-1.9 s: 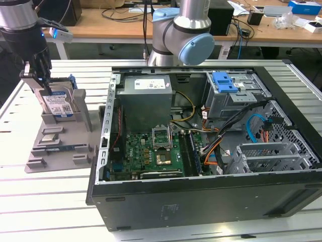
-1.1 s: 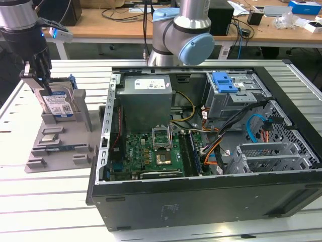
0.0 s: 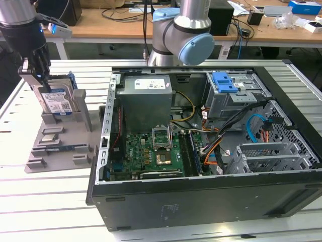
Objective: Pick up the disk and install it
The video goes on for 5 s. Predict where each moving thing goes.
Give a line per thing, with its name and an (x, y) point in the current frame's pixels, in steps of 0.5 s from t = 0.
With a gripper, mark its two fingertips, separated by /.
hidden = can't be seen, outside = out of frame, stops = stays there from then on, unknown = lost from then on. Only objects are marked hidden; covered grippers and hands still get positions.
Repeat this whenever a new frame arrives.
hard disk in blue caddy: (57, 97) (55, 93) (54, 88) (52, 84) (50, 79) (48, 72) (44, 59) (39, 44) (37, 31) (47, 29) (57, 27)
black two-finger gripper: (45, 92)/(47, 87) (43, 87)/(45, 82) (41, 82)/(43, 77) (39, 77)/(41, 72) (37, 72)/(39, 67) (34, 64)/(36, 59) (28, 51)/(31, 47) (22, 35)/(25, 31) (19, 21)/(22, 18) (29, 18)/(33, 15) (40, 15)/(43, 12)

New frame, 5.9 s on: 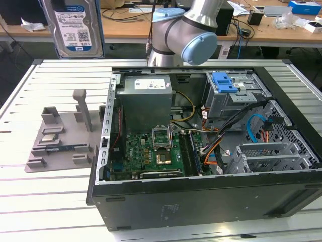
hard disk in blue caddy: (74, 23) (87, 23) (101, 23) (114, 24) (127, 24) (144, 23) (153, 23) (155, 24) (155, 25) (156, 29) (156, 32)
black two-finger gripper: (59, 10)/(62, 7) (74, 10)/(76, 7) (89, 11)/(90, 8) (103, 11)/(105, 8) (118, 12)/(119, 8) (136, 12)/(136, 8) (145, 12)/(145, 8) (147, 13)/(147, 9) (147, 14)/(148, 10) (148, 17)/(148, 13) (148, 21)/(148, 17)

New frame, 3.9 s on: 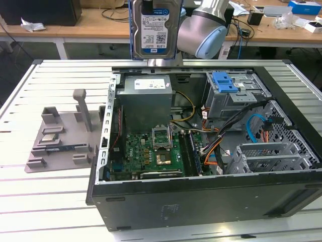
hard disk in blue caddy: (155, 25) (156, 28) (156, 31) (157, 35) (157, 39) (158, 43) (158, 47) (159, 51) (160, 55) (160, 59) (160, 63)
black two-finger gripper: (147, 13)/(148, 10) (148, 16)/(148, 13) (148, 20)/(148, 16) (148, 23)/(148, 19) (148, 27)/(149, 23) (149, 32)/(149, 27) (149, 36)/(149, 32) (149, 40)/(149, 35) (150, 44)/(150, 38) (150, 48)/(150, 43) (150, 52)/(150, 47)

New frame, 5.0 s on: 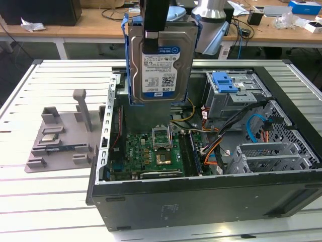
hard disk in blue caddy: (160, 63) (161, 69) (162, 75) (163, 81) (164, 87) (168, 89) (180, 90) (198, 91) (216, 94) (234, 98) (253, 100)
black two-finger gripper: (150, 52)/(150, 47) (151, 59)/(151, 53) (151, 65)/(151, 58) (152, 71)/(152, 64) (152, 77)/(152, 70) (156, 79)/(156, 72) (170, 81)/(169, 74) (190, 81)/(188, 74) (210, 86)/(208, 79) (231, 91)/(227, 83) (252, 94)/(247, 87)

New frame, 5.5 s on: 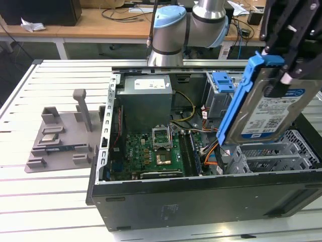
hard disk in blue caddy: (272, 102) (290, 102) (304, 103) (310, 103) (308, 106) (304, 109) (299, 112) (295, 115) (291, 119) (285, 126) (280, 134)
black two-finger gripper: (274, 95)/(269, 88) (295, 97)/(289, 89) (311, 97)/(304, 90) (318, 98)/(311, 90) (316, 100)/(309, 93) (312, 103)/(305, 95) (308, 106)/(302, 98) (304, 109)/(298, 101) (299, 114)/(293, 106) (293, 122)/(288, 114) (287, 130)/(282, 122)

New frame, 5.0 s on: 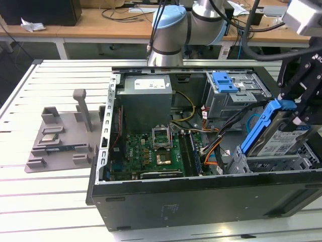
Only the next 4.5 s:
hard disk in blue caddy: (280, 134) (278, 136) (278, 137) (275, 141) (264, 158) (260, 164) stops
black two-finger gripper: (287, 130)/(282, 122) (285, 132)/(280, 125) (284, 134)/(279, 126) (284, 134)/(278, 125) (288, 138)/(273, 117) (289, 137)/(273, 116) (288, 135)/(275, 118) (287, 132)/(277, 120) (286, 129)/(279, 122) (287, 127)/(283, 123)

